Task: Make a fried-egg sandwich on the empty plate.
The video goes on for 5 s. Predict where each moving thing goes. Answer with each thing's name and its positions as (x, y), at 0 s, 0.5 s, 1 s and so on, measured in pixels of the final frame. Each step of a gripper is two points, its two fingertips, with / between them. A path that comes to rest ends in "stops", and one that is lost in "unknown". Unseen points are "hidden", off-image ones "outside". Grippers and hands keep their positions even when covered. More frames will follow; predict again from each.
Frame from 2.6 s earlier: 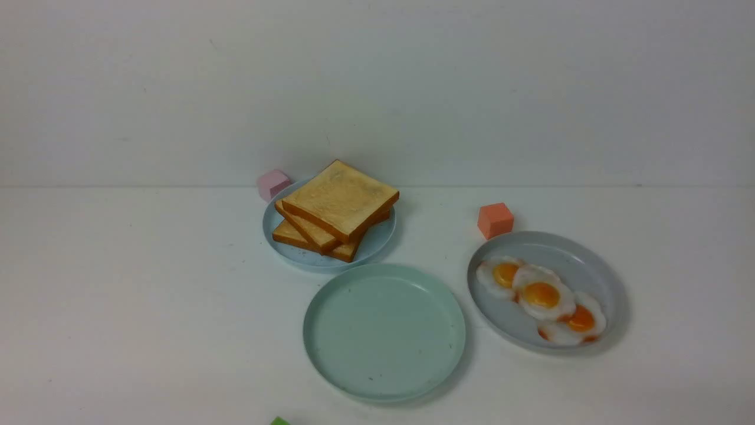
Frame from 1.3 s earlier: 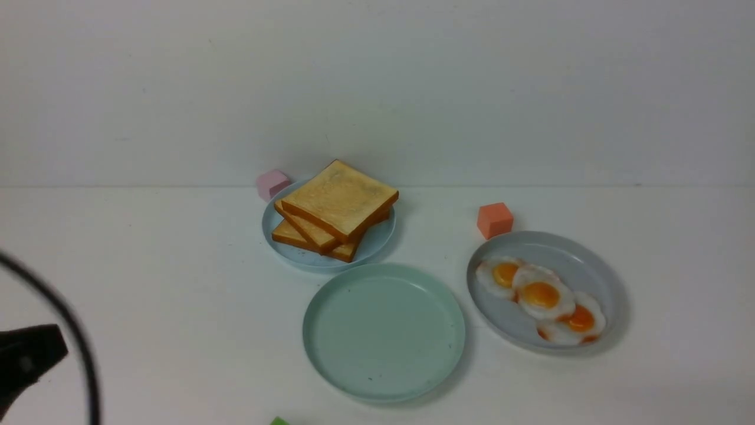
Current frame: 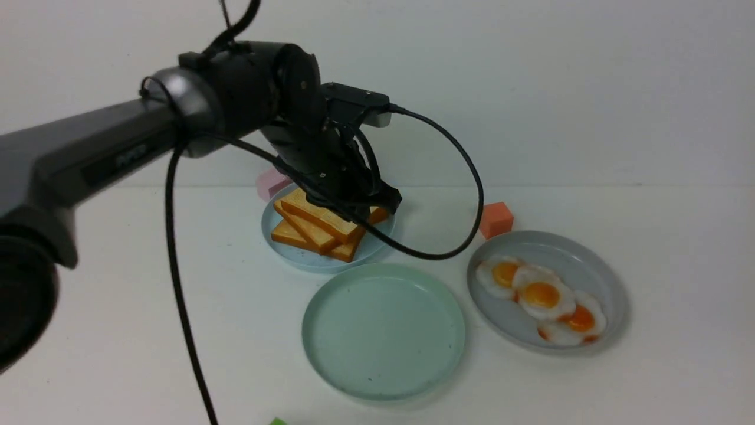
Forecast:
toast slice: (341, 199) (337, 185) (333, 171) (336, 177) (364, 265) (386, 335) stops
fried egg: (543, 293) (543, 293) (543, 293) (543, 293) (543, 293) (543, 293) (544, 294) (545, 295) (545, 293) (502, 297) (428, 305)
robot's left gripper: (357, 213)/(366, 217) (342, 214)/(371, 232) (354, 216)/(356, 218) (368, 207)/(370, 208) (405, 335)/(407, 337) (387, 292)/(432, 329) (177, 263)/(177, 263) (7, 361)/(7, 361) (8, 359)/(8, 359) (7, 356)/(7, 356) (4, 349)/(4, 349)
robot's right gripper: outside outside outside outside outside (741, 359)/outside (583, 331)/(609, 311) (515, 302)/(555, 268) (517, 314)/(544, 287) (540, 296)/(565, 271) (402, 311)/(429, 281)

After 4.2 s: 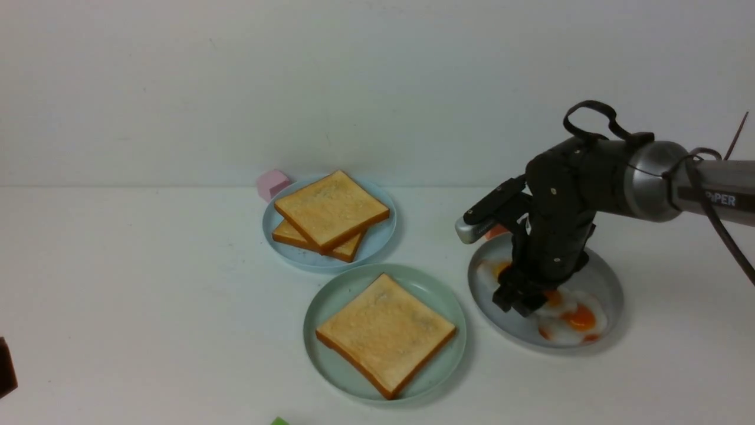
toast slice: (332, 210) (332, 210) (332, 210) (332, 210) (332, 210) (331, 210) (331, 210) (330, 210) (328, 182) (363, 246) (383, 310)
fried egg: (546, 293) (472, 300) (413, 313) (388, 328) (385, 333) stops
robot's left gripper: (8, 359)/(8, 359) (5, 353)/(5, 353) (3, 348)/(3, 348) outside (227, 335)/(227, 335) (359, 241)/(359, 241) (341, 214)/(357, 228) (334, 225)/(354, 241) (338, 217)/(339, 218) (387, 268)/(388, 269) (400, 319)/(402, 320)
robot's right gripper: (522, 310)/(545, 285) (524, 280)/(552, 254) (373, 333)/(399, 303) (358, 344)/(399, 303) (470, 274)/(495, 249) (664, 247)/(665, 247) outside outside outside outside outside

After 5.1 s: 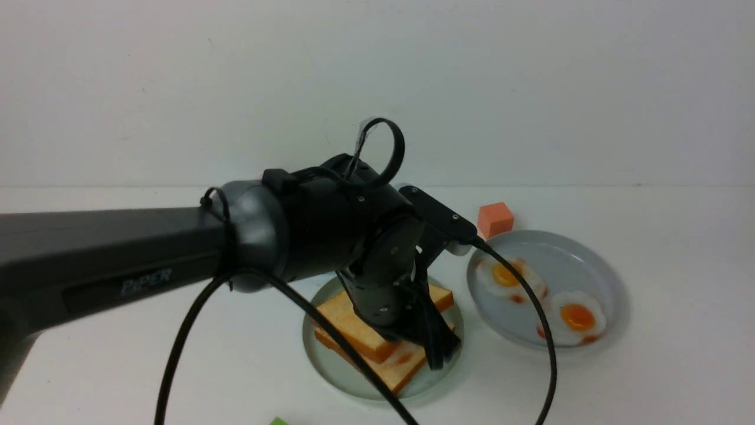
toast slice: (383, 315) (390, 331) stops
robot's left gripper: (400, 326)/(402, 327) (415, 348)/(417, 350) (403, 328)/(432, 351) (262, 206)/(262, 206) (101, 422)/(101, 422) outside outside outside outside (37, 388)/(37, 388) outside

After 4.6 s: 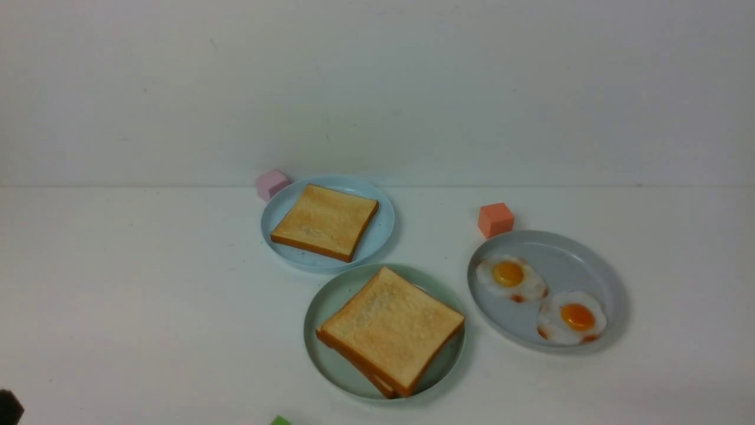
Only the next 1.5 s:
robot's left gripper: (9, 401)/(9, 401) outside stops

